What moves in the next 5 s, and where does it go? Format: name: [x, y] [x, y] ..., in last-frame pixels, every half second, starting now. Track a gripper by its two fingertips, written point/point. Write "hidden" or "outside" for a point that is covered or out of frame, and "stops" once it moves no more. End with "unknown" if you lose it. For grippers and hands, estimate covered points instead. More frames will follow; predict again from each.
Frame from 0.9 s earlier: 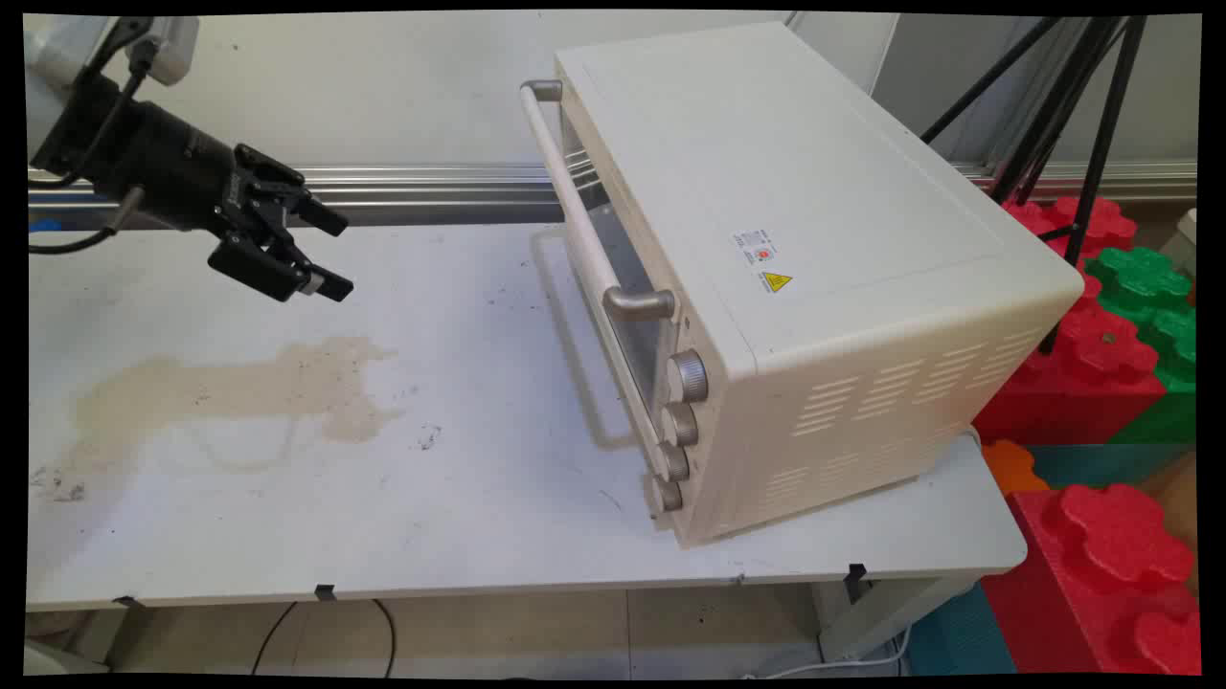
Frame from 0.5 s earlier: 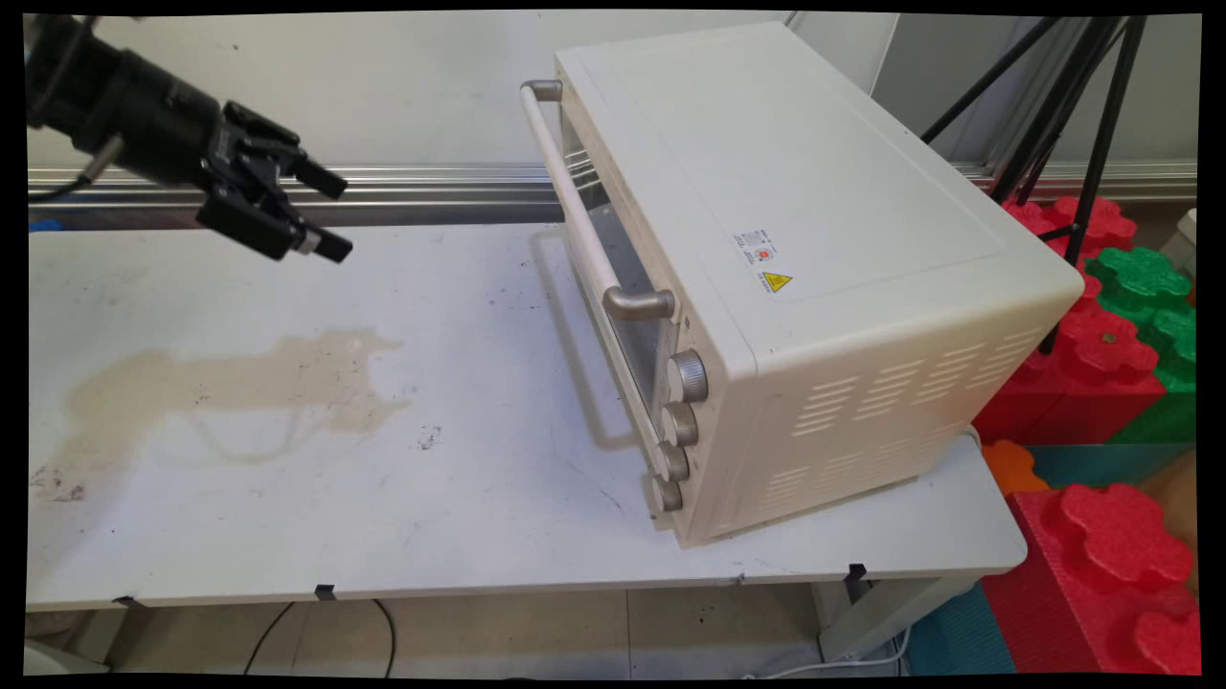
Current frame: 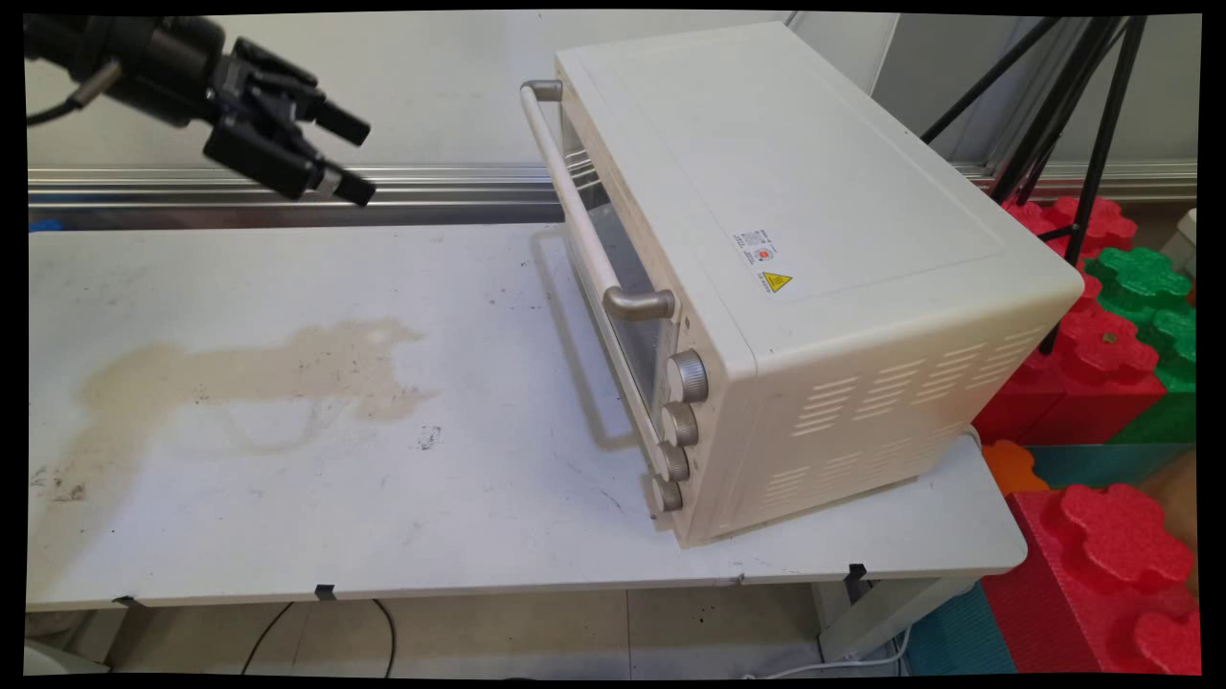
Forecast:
glass oven door with handle: [605, 258] [605, 258] [605, 258] [605, 258] [605, 258] [605, 258] [604, 259] [593, 262] [572, 272] [548, 287] [531, 304]
black robot gripper: [366, 136]/[372, 195] [430, 105]/[442, 163] [488, 102]/[503, 154] [543, 103]/[560, 148] [559, 127]/[571, 160] [575, 151]/[582, 173] [586, 175]/[591, 188] [577, 198]/[582, 212] [540, 223]/[544, 236] [496, 254]/[497, 267] [466, 285]/[467, 299]

